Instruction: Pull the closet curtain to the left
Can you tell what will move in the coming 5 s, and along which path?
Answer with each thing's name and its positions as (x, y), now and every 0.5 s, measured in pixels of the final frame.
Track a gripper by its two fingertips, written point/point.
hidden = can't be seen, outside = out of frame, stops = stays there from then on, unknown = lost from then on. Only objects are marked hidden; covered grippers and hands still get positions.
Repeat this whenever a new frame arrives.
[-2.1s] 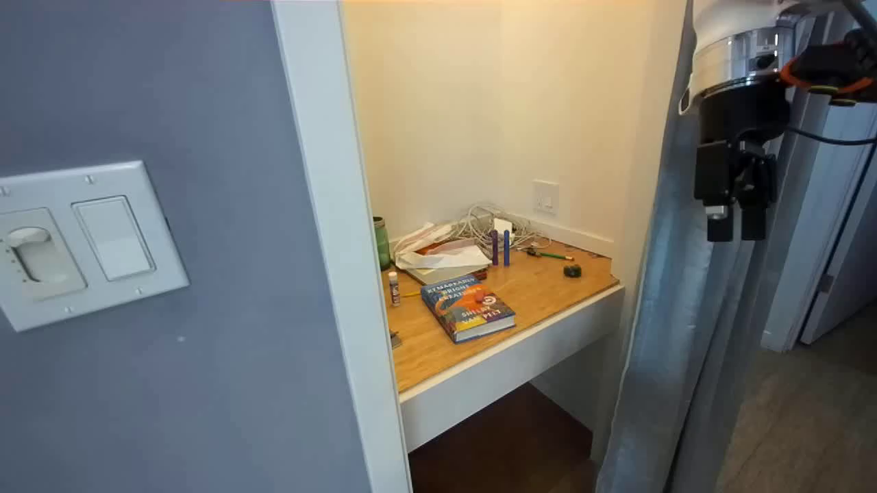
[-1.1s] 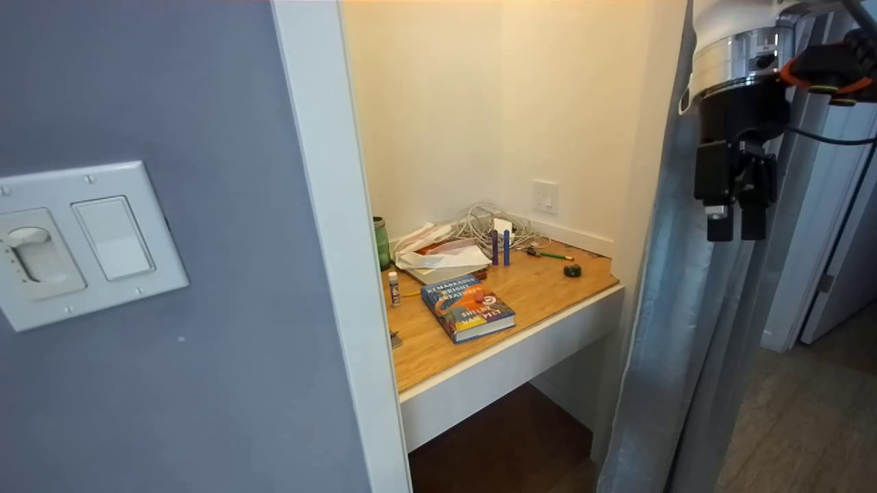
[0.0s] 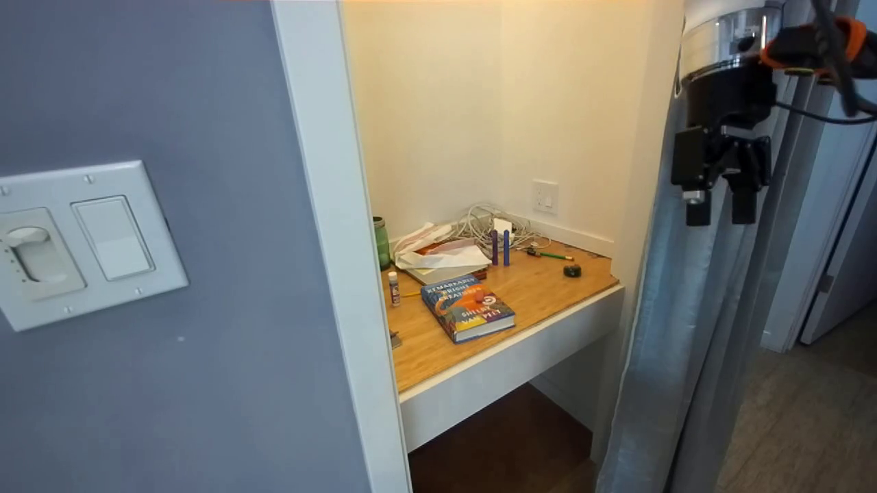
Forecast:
black two-finger gripper: (699, 225)/(743, 223) (655, 108)/(747, 102) (658, 39)/(768, 33) (646, 16)/(756, 8) outside outside outside outside outside outside outside

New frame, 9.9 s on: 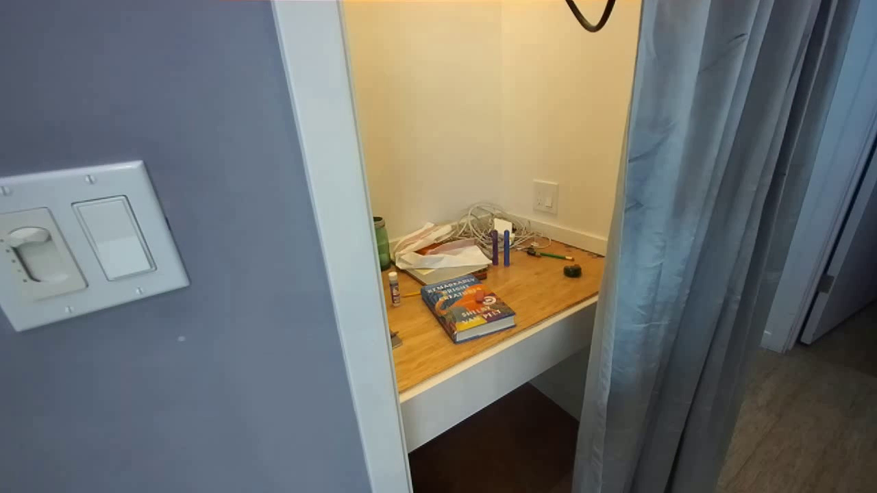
gray satin curtain: (699, 236) (687, 237) (673, 238) (663, 237) (655, 234) (644, 234) (637, 234) (613, 233) (596, 233) (563, 227) (538, 222)

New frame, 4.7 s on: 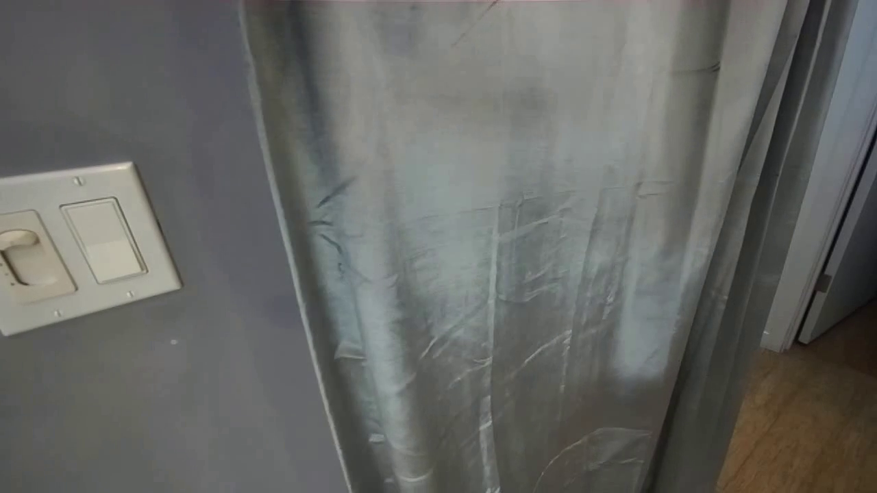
gray satin curtain: (547, 223) (530, 220) (513, 217) (498, 215) (500, 216) (505, 217) (523, 219) (544, 223) (564, 226) (586, 229) (594, 229)

